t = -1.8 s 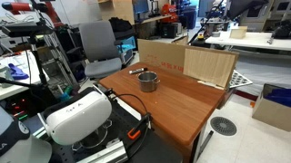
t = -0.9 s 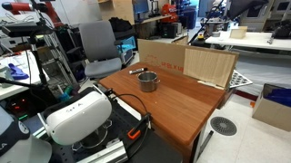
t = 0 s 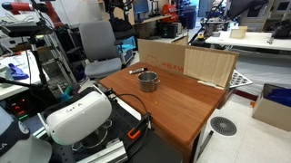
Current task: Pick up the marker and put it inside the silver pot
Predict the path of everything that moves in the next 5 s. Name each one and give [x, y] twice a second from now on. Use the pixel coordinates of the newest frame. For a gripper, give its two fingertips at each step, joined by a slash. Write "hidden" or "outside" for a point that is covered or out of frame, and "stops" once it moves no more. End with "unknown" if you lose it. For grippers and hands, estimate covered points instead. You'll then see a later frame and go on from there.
black and white marker: [138, 71] [138, 71] [138, 71] [138, 71] [138, 71] [138, 71] [138, 70] [138, 69] [137, 67] [136, 65] [134, 56]
gripper: [127, 20]/[114, 22] [131, 35]/[119, 34] [133, 44]/[122, 42] [134, 56]/[124, 53] [136, 62]/[127, 58] [139, 68]/[132, 65] [141, 70]/[134, 67] [139, 71]/[136, 69] [138, 70]/[137, 69] [138, 67]/[137, 67] [136, 57]/[135, 57]

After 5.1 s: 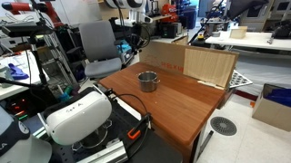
black and white marker: [133, 52] [128, 51] [124, 53] [123, 55] [123, 61] [127, 63] [130, 66] [131, 69] [136, 68] [139, 68] [142, 76]
gripper: [136, 55]/[134, 54] [129, 53]/[127, 52] [126, 54]/[124, 53] [125, 57]/[123, 55] [125, 63]/[124, 61] [129, 66]/[128, 63] [133, 68]/[132, 66] [133, 73]/[132, 70] [138, 71]/[137, 69] [141, 72]/[140, 69] [142, 73]/[141, 70]

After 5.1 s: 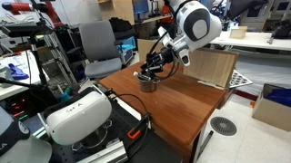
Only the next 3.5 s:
gripper: [142, 73]/[141, 69] [145, 74]/[143, 64] [146, 71]/[143, 60] [148, 61]/[144, 51] [142, 52]/[136, 43] [139, 50]/[133, 41] stops

